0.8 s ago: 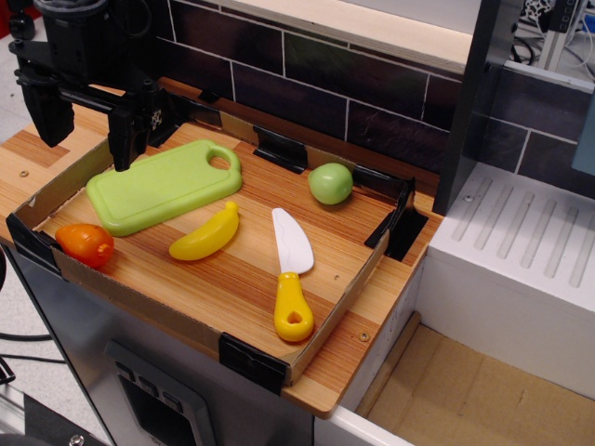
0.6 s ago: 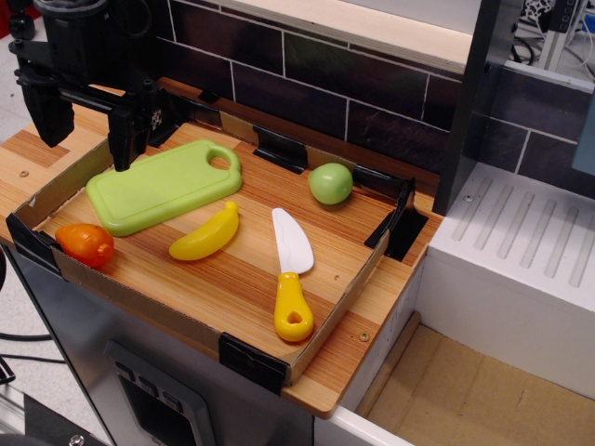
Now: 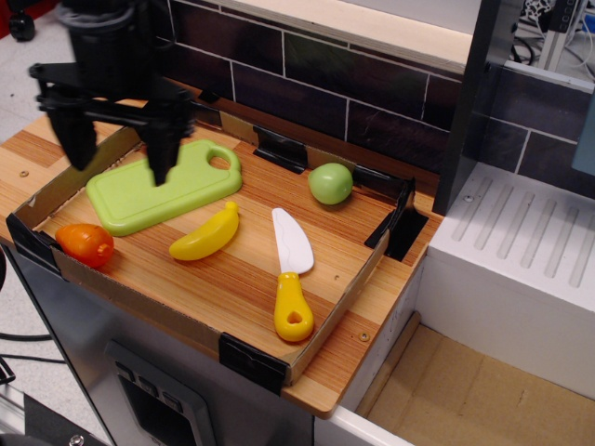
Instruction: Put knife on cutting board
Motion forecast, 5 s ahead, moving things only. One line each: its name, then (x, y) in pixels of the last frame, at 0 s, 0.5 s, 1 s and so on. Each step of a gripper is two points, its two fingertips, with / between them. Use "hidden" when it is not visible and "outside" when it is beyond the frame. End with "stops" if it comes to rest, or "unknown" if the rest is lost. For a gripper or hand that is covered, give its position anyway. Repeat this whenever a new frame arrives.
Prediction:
toy knife with yellow handle: (293, 276) (293, 276) (293, 276) (293, 276) (293, 276) (291, 278) (284, 286) (223, 188) (169, 118) (145, 111) (145, 125)
black robot gripper: (81, 168)/(160, 183) (145, 210)/(236, 205) (208, 263)/(295, 252) (254, 302)/(336, 286) (262, 315)/(339, 300) (265, 318)/(327, 307) (261, 322)/(308, 316) (207, 224)/(251, 208) (165, 154)/(202, 129) (160, 140)/(173, 111) (173, 140)/(164, 113)

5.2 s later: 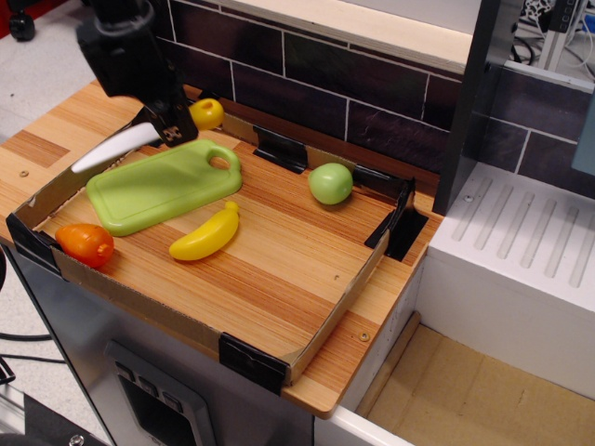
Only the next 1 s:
toy knife with yellow handle: (152, 133) (167, 152) (174, 164)
black robot gripper: (182, 144)/(168, 118) (195, 163)/(181, 138) (197, 166)/(180, 138)

